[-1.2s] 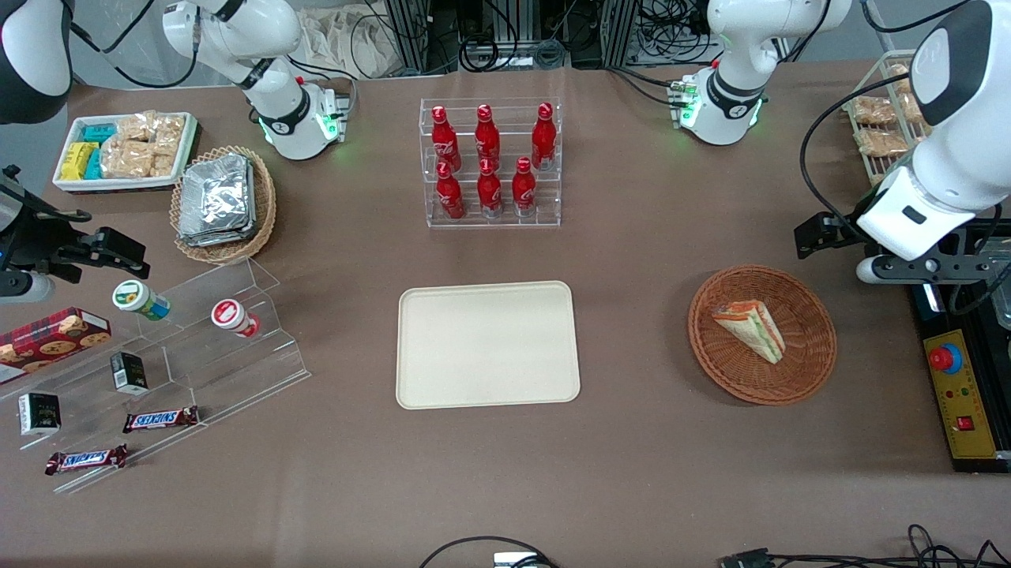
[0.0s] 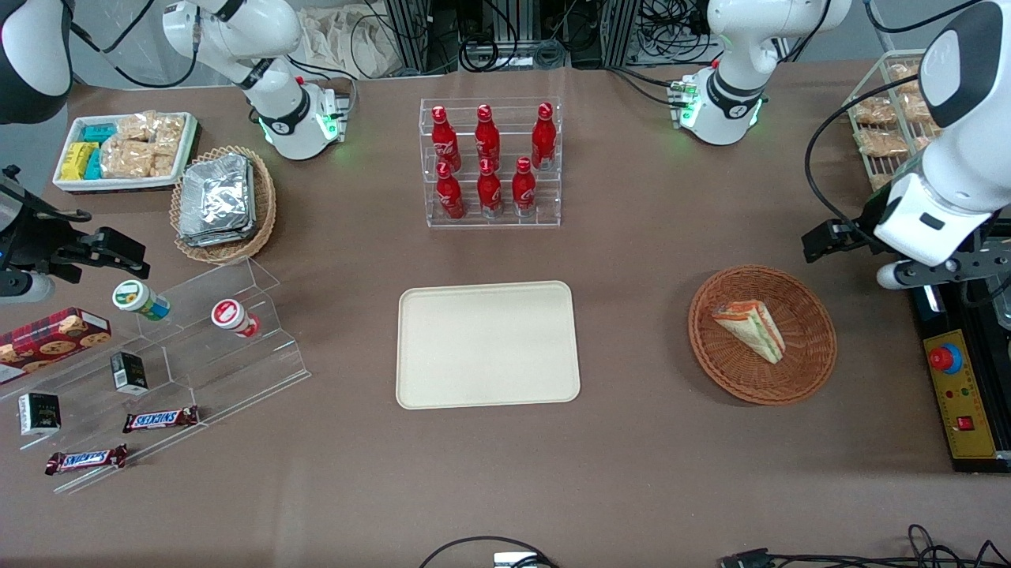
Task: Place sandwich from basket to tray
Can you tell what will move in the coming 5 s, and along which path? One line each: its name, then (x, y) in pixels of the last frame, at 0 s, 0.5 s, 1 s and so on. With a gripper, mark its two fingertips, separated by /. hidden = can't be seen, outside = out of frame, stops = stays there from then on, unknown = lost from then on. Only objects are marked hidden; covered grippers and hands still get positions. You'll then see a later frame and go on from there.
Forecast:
wrapped triangular sandwich: (753, 328) (753, 328) (753, 328) (753, 328) (753, 328) (753, 328) (756, 320) (759, 320) (686, 319) (622, 319) hidden
gripper: (809, 257)/(869, 249) (814, 274)/(858, 244) (783, 309)/(820, 276) (755, 339)/(787, 308) (736, 346)/(764, 316) (735, 338)/(753, 319) (743, 324)/(755, 313) (750, 315)/(761, 314) (671, 313)/(682, 315) (584, 324)/(594, 324) (552, 333)/(562, 333)

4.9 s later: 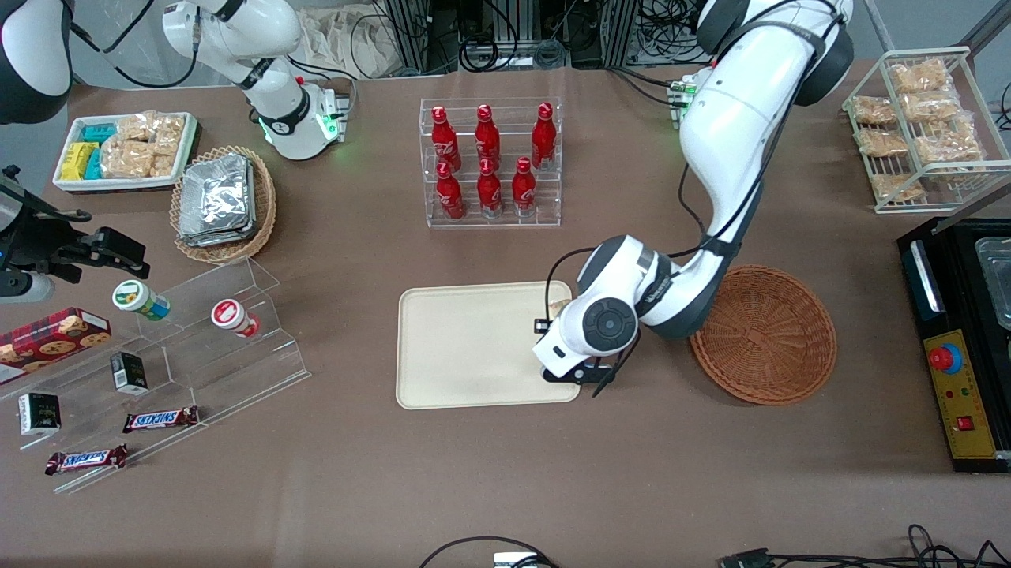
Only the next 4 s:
gripper: (558, 328)/(567, 328) (548, 339)/(557, 339) (536, 346)/(567, 346) (597, 340)/(647, 336) (768, 281)/(828, 282) (826, 247)/(889, 250) (801, 244)/(861, 246) (796, 231)/(857, 234) (792, 235)/(856, 239)

